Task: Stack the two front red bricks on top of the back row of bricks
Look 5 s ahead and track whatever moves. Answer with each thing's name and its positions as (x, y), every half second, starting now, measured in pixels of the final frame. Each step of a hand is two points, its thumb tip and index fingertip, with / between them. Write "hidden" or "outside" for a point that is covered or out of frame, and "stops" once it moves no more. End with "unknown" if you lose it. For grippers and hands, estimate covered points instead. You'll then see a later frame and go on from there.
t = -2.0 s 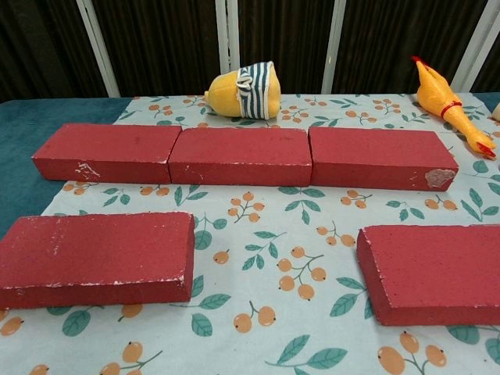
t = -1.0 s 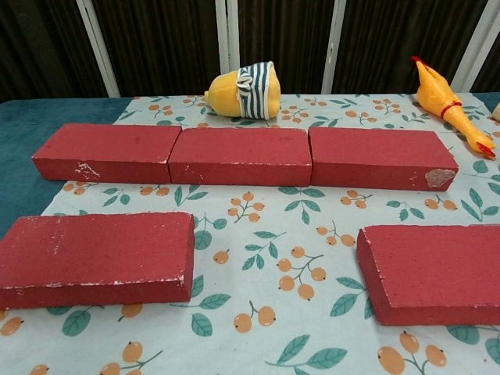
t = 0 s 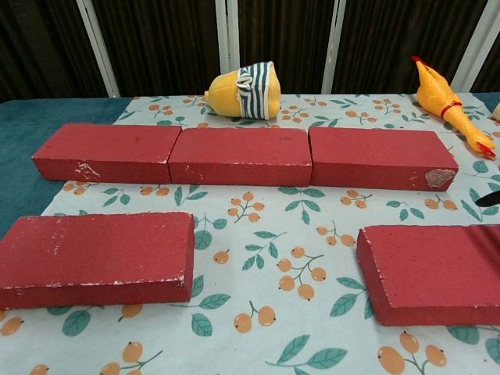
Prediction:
red brick: (462, 273) (462, 273) (461, 271) (458, 249) (449, 198) (406, 100) (340, 88) (313, 118) (320, 126) (324, 130) (328, 134)
right robot hand: (498, 301)/(477, 203) (498, 306)/(444, 206) (495, 310)/(433, 211) (487, 291)/(424, 198) (475, 237)/(419, 151) (415, 129)/(385, 54) (343, 108)/(325, 52) (316, 135)/(297, 86) (323, 142)/(303, 95) (326, 147)/(306, 100) (331, 151)/(310, 104)

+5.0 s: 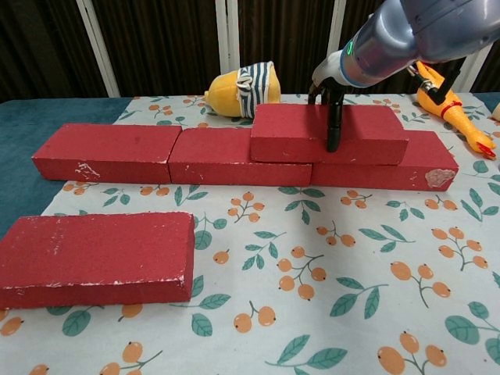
right robot hand: (331, 151)/(310, 104) (331, 150)/(311, 104) (330, 151)/(309, 105) (330, 150)/(309, 105) (330, 150)/(308, 105) (328, 150)/(306, 104) (349, 134)/(323, 78) (396, 100)/(362, 24) outside outside outside

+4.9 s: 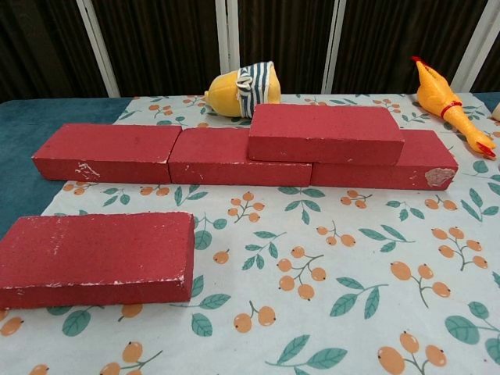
red brick with chipped edges: (91, 259) (91, 259) (91, 259) (91, 259) (91, 258) (90, 255) (88, 251) (90, 211) (105, 136) (124, 88) (144, 94)
left robot hand: outside (9, 246)/(58, 143) (45, 275)/(104, 177) (70, 292)/(128, 198) (84, 295)/(139, 204) (83, 293)/(136, 205) (81, 288)/(132, 206) (84, 243)/(134, 169) (99, 157)/(151, 100) (118, 108)/(162, 56) (138, 112)/(178, 64)

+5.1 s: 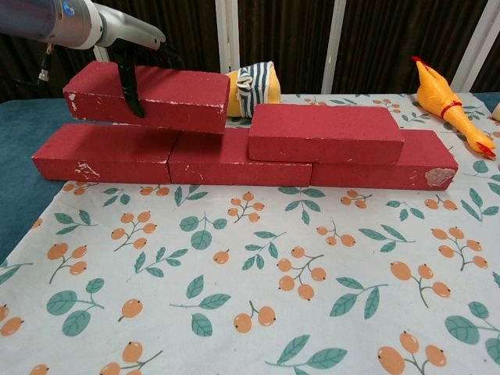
red brick with chipped edges: (148, 97) (158, 112) (170, 119) (173, 121) (174, 122) (178, 124) (180, 128) (180, 129) stops
left robot hand: (142, 116)/(182, 68) (152, 130)/(192, 83) (165, 137)/(203, 90) (168, 140)/(206, 93) (170, 141)/(207, 94) (174, 143)/(211, 96) (176, 147)/(210, 100) (177, 149)/(210, 102) stops

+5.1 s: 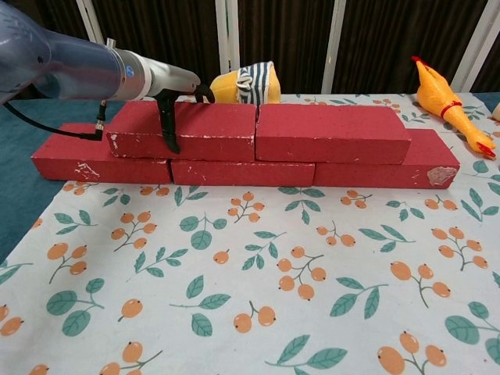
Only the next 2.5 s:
left robot hand: (178, 152)/(213, 102) (174, 152)/(209, 102) (175, 147)/(210, 98) (176, 137)/(212, 84) (175, 122)/(211, 63) outside

